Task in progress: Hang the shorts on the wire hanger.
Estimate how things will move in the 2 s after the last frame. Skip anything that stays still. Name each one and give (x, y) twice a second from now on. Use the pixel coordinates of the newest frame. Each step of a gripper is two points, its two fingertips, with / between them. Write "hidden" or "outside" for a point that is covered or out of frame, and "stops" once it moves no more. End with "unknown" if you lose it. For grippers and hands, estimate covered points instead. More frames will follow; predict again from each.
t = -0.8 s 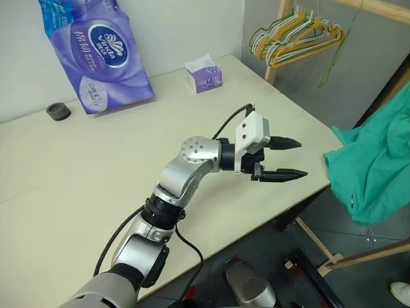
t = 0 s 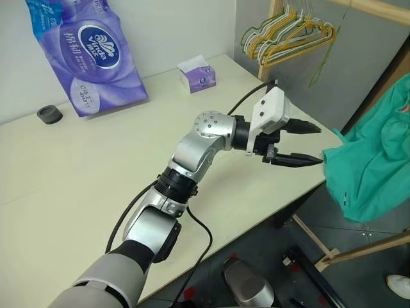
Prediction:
green shorts: (375, 156) (382, 160) (385, 157) (386, 153) (396, 233)
left gripper: (322, 131)/(324, 161) (324, 131)/(325, 161) (289, 122)/(295, 148) (245, 111)/(258, 131) (121, 158)/(147, 159)
right gripper: outside outside outside (290, 107)/(319, 93) (226, 144)/(246, 129)

